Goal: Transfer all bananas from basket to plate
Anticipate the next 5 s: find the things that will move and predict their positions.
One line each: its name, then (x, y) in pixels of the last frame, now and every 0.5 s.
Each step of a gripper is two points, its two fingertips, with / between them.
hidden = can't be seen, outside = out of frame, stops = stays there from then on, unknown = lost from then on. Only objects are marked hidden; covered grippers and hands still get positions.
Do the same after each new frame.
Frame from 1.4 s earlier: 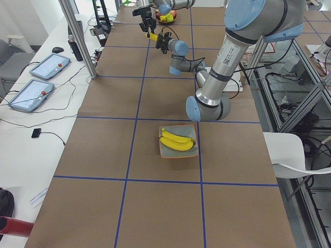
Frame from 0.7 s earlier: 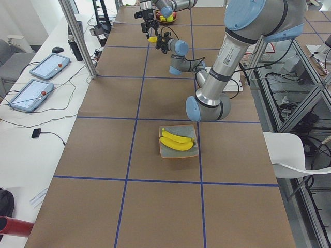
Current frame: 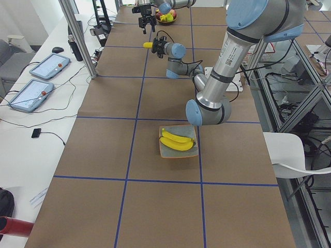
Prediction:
yellow banana: (151, 45) (146, 61) (141, 76) (141, 93) (148, 110) (158, 116) (160, 117) (162, 117) (163, 118) (165, 120) (167, 122)
robot's left gripper: (157, 49)/(158, 43) (152, 62)/(153, 56) (146, 77)/(147, 70) (144, 98)/(145, 92) (154, 115)/(156, 109) (163, 119)/(165, 115) (162, 120)/(165, 118) (166, 120)/(169, 119) (168, 120)/(171, 120) (169, 122)/(172, 123) (171, 128)/(174, 128)
robot's right gripper: (146, 36)/(155, 34) (141, 32)/(149, 31) (138, 29)/(146, 28) (138, 29)/(146, 28) (138, 31)/(146, 30) (140, 32)/(148, 30) (141, 32)/(149, 30) (142, 32)/(150, 30) stops

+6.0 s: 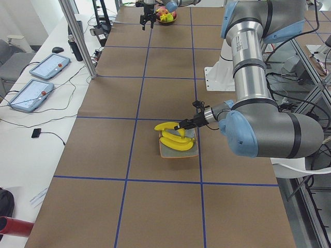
yellow banana: (170, 127) (171, 127) (171, 127) (173, 130) (174, 132) stops
robot's left gripper: (174, 129)/(177, 130) (175, 129)/(178, 131) (175, 129)/(178, 130) (175, 128)/(180, 130) (177, 125)/(185, 125) (180, 112)/(188, 109) (176, 98)/(184, 93) (162, 92)/(170, 88) (148, 98)/(157, 93) (136, 107)/(145, 102) (126, 117)/(137, 110)
robot's right gripper: (145, 32)/(152, 30) (145, 32)/(153, 30) (145, 31)/(153, 30) (145, 31)/(153, 30) (145, 32)/(153, 30) (145, 31)/(153, 30) (146, 31)/(152, 28) (146, 29)/(152, 26) (149, 22)/(152, 18) (149, 14)/(150, 10) (152, 9)/(152, 4)

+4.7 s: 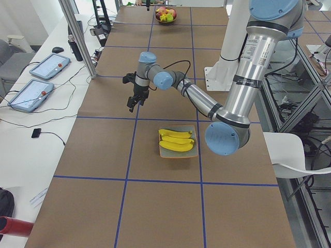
robot's left gripper: (131, 112)/(141, 106) (125, 119)/(136, 112) stops
robot's right gripper: (150, 12)/(150, 7) (153, 7)/(153, 3) (158, 6)/(157, 2) (159, 6)/(158, 1) (159, 8)/(158, 3) (159, 9)/(158, 3) (157, 9)/(156, 3) (156, 9)/(155, 3) (157, 11)/(157, 5) (159, 13)/(158, 7) (160, 14)/(159, 8)

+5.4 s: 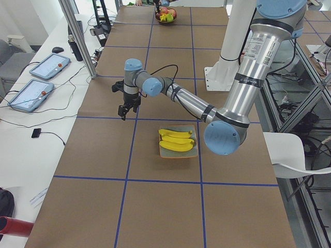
yellow banana: (164, 12) (164, 12) (164, 12) (164, 12) (164, 12) (164, 9) (166, 6) hidden hidden (155, 2) (151, 7)
robot's left gripper: (125, 120)/(135, 113) (125, 119)/(135, 112) (125, 119)/(136, 112) (125, 118)/(136, 111) (125, 118)/(136, 111) (127, 117)/(137, 110) (127, 116)/(137, 109) (127, 116)/(137, 109) (127, 112)/(137, 105) (124, 96)/(132, 88) (126, 82)/(132, 71)
robot's right gripper: (161, 13)/(160, 8) (161, 13)/(160, 8) (161, 13)/(160, 9) (161, 12)/(160, 10) (160, 12)/(159, 9) (160, 9)/(160, 7) (160, 4)/(160, 1) outside outside outside (142, 4)/(142, 3)

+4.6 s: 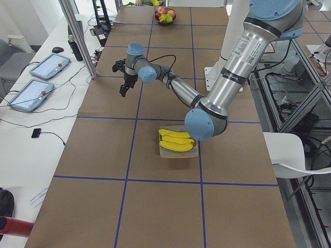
yellow banana: (155, 2) (151, 8) (147, 15) (146, 20) (149, 25) (151, 29) (152, 32) (151, 34) (150, 36) stops
robot's left gripper: (124, 93)/(131, 85) (128, 79)/(133, 68) (141, 66)/(144, 53) (151, 54)/(153, 41) (154, 48)/(157, 35) (158, 46)/(160, 33) (159, 49)/(161, 36) (158, 49)/(160, 36) (157, 48)/(159, 36) (156, 48)/(158, 35) (154, 49)/(155, 36)
robot's right gripper: outside (141, 6)/(142, 4) (139, 12)/(140, 10) (141, 19)/(142, 18) (146, 26)/(147, 25) (147, 28)/(149, 27) (148, 31)/(150, 31) (147, 34)/(148, 33) stops

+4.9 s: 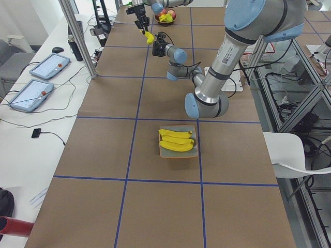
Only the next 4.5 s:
robot's left gripper: (155, 49)/(156, 36) (152, 48)/(153, 35) (150, 48)/(151, 36) (150, 47)/(150, 38) (150, 46)/(150, 37) (150, 45)/(150, 38) (150, 44)/(150, 38) (150, 44)/(150, 39) (150, 44)/(150, 39) (149, 49)/(149, 44)
robot's right gripper: (145, 36)/(148, 35) (147, 36)/(149, 35) (147, 37)/(150, 36) (147, 37)/(150, 36) (147, 37)/(150, 36) (147, 37)/(150, 36) (147, 37)/(150, 36) (146, 37)/(151, 35) (144, 36)/(151, 33) (141, 30)/(148, 28)

